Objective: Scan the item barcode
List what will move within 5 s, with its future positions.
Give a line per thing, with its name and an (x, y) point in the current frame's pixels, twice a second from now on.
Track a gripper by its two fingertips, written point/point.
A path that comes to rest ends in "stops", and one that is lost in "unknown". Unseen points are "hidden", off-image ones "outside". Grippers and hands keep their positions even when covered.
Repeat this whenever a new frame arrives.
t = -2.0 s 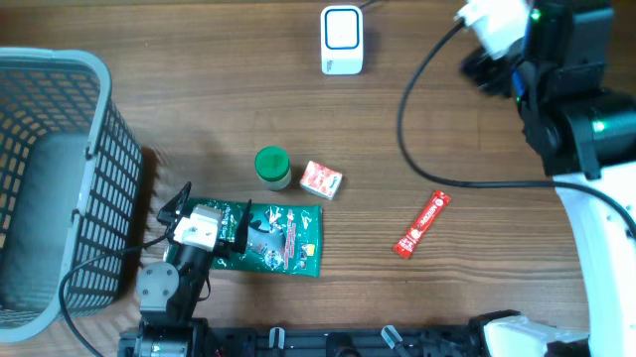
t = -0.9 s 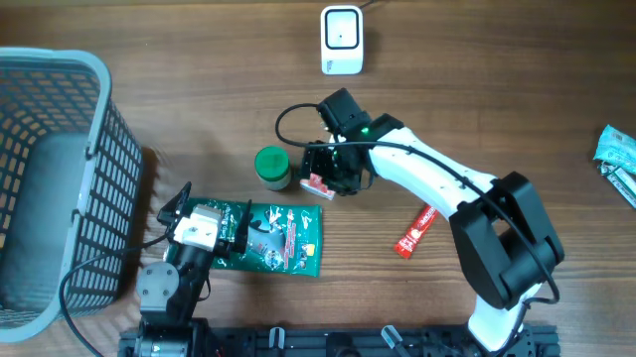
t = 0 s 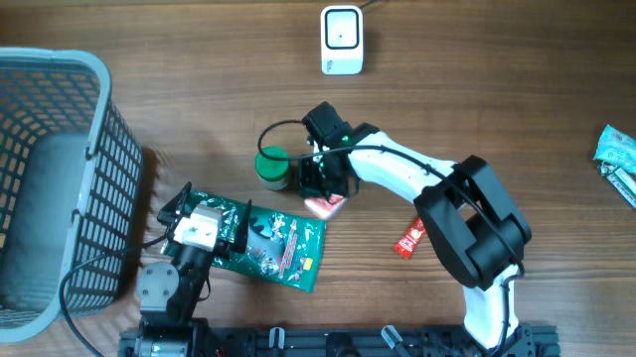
small pink and red packet: (325, 201) (346, 207) (349, 205) (343, 208) (338, 211) (341, 198) (362, 131) (381, 61) hidden hidden hidden
robot's right gripper: (304, 195)/(304, 195) (368, 177)/(368, 177) (344, 175)/(376, 185) (354, 179)/(377, 183) (355, 197)/(366, 198) (352, 171)/(352, 171) (362, 160)/(362, 160) outside (361, 19)/(362, 18) (561, 127)/(562, 127) (573, 68)/(612, 116)

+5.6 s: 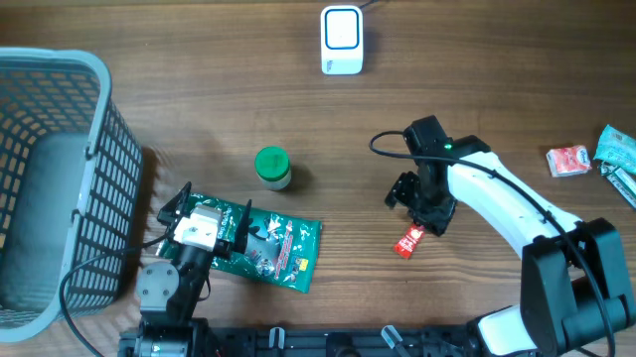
red stick sachet: (421, 224) (416, 218) (368, 165) (361, 153) (368, 143) (382, 135) (415, 133) (463, 129) (430, 119) (362, 25) (365, 28)
robot's right gripper: (393, 209)/(423, 228) (413, 220)/(419, 224) (364, 167)/(365, 167) (334, 124)/(335, 124) (359, 161)/(359, 161) (378, 123)/(378, 122) (420, 130)/(420, 131) (466, 127)/(466, 127) (432, 122)/(432, 121) outside (360, 17)/(360, 17)

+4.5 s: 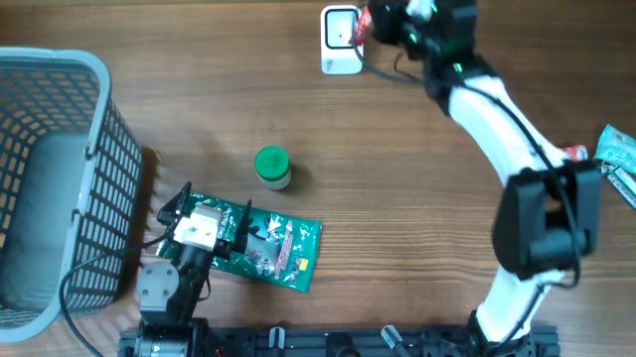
red stick sachet: (363, 25) (350, 22) (578, 121) (585, 122) (591, 124) stops
small jar with green lid: (273, 168) (273, 168) (273, 168) (273, 168) (273, 168) (273, 168) (308, 177) (327, 157) (327, 158) (326, 158) (350, 161)
robot's right gripper: (371, 2)/(372, 2) (355, 11)/(355, 11) (582, 95)/(596, 107) (439, 71)/(471, 112) (294, 111)/(329, 155) (258, 141)/(282, 181) (295, 180)/(324, 182) (300, 152)/(348, 140) (321, 114)/(329, 163) (318, 142)/(335, 168) (337, 170)/(372, 154)

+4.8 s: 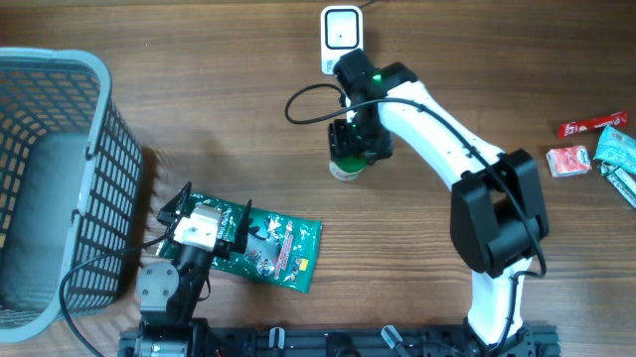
small jar with green lid: (348, 160) (352, 163) (353, 164) (353, 164) (353, 164) (353, 164) (353, 164) (351, 165) (350, 167) (354, 171) (358, 175)
robot's right gripper: (331, 157)/(361, 158) (328, 128)/(378, 139) (382, 124)/(437, 152) (425, 191)/(482, 215) (395, 168)/(446, 191) (344, 134)/(389, 154) (337, 130)/(381, 148) (324, 153)/(367, 168) (332, 166)/(363, 176) (334, 166)/(382, 167) (334, 178)/(379, 178)

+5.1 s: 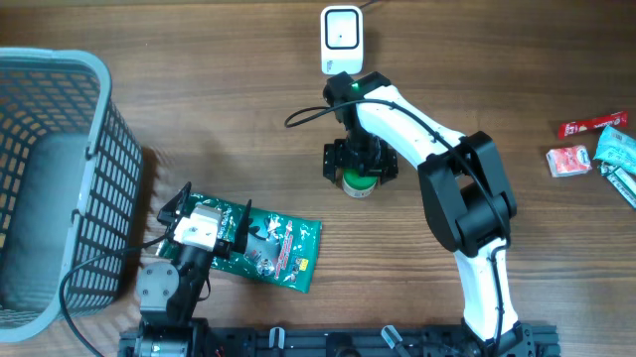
small jar with green lid: (359, 177) (350, 180) (341, 184) (332, 188) (332, 188) (333, 189) (340, 187) (359, 178) (361, 179) (360, 180) (356, 181)
robot's right gripper: (335, 181)/(379, 182) (340, 168)/(374, 171) (343, 154)/(377, 157) (355, 126)/(407, 109) (304, 193)/(334, 158) (319, 200)/(357, 176) (319, 198)/(349, 181) (337, 166)/(378, 177) (341, 162)/(386, 176) (335, 179)/(375, 191) (338, 184)/(367, 195)

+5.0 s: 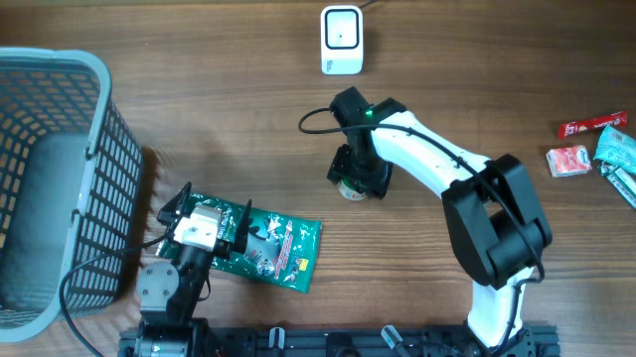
small jar with green lid: (356, 181) (358, 162) (360, 142) (353, 49) hidden hidden (558, 112) stops
large green plastic pouch: (240, 242) (240, 242) (240, 242) (240, 242) (240, 242) (240, 242) (240, 242) (240, 242) (280, 212) (323, 182) (376, 155)
robot's right gripper: (338, 184)/(367, 195) (349, 216)/(380, 228) (343, 180)/(373, 188) (340, 12)/(371, 16) (386, 34)/(420, 33) (527, 110)/(566, 125) (486, 36)/(529, 51) (297, 229)/(328, 208) (302, 241)/(302, 241) (375, 207)/(375, 207) (488, 181)/(488, 181)

